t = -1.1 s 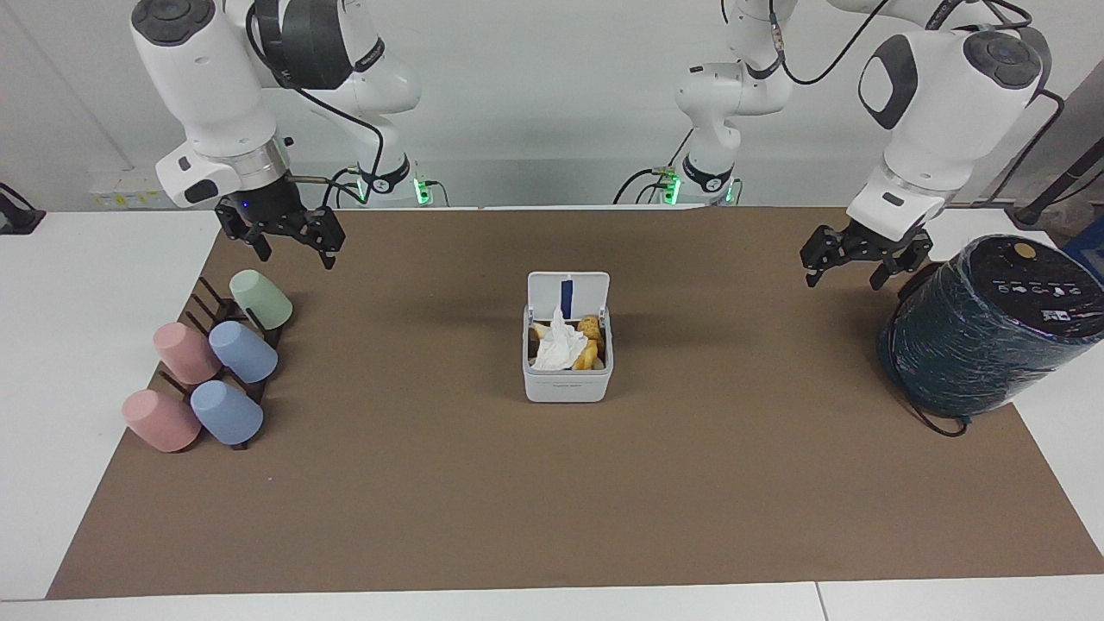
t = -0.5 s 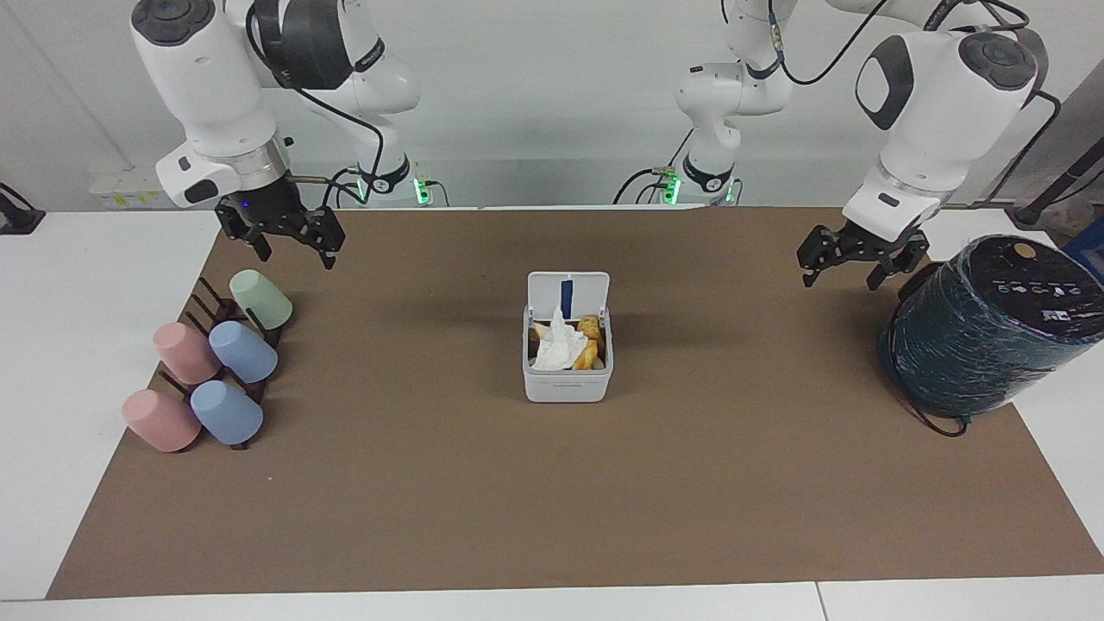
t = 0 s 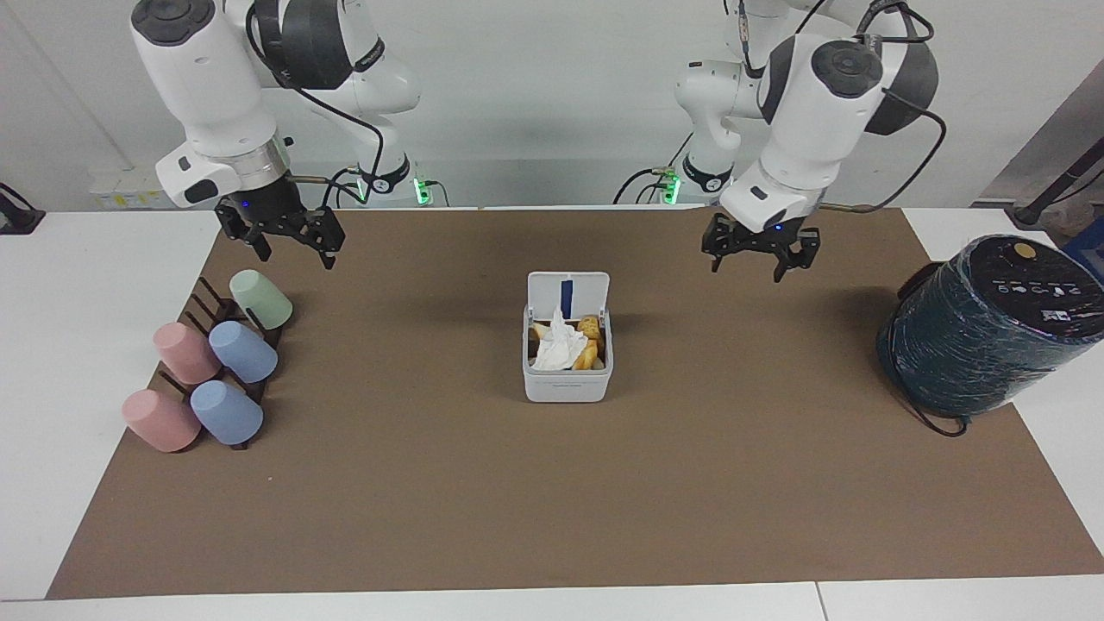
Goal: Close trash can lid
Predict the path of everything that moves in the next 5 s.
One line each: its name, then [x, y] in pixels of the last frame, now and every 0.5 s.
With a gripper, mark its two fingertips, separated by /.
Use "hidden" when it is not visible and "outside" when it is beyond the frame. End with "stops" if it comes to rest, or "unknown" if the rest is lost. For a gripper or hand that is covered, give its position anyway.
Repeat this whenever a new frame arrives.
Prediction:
white trash can lid: [568, 290] [568, 290] [568, 290] [568, 294] [568, 311] [568, 328] stops
robot's left gripper: [714, 269]/[772, 277] [642, 249]/[665, 250] [599, 248]/[603, 248] [569, 270]/[573, 270] [563, 315]/[567, 315] [569, 344]/[572, 344] [570, 359]/[574, 359] [570, 363]/[573, 363] [583, 361]/[587, 361] [673, 352]/[678, 351] [773, 341]/[780, 341]

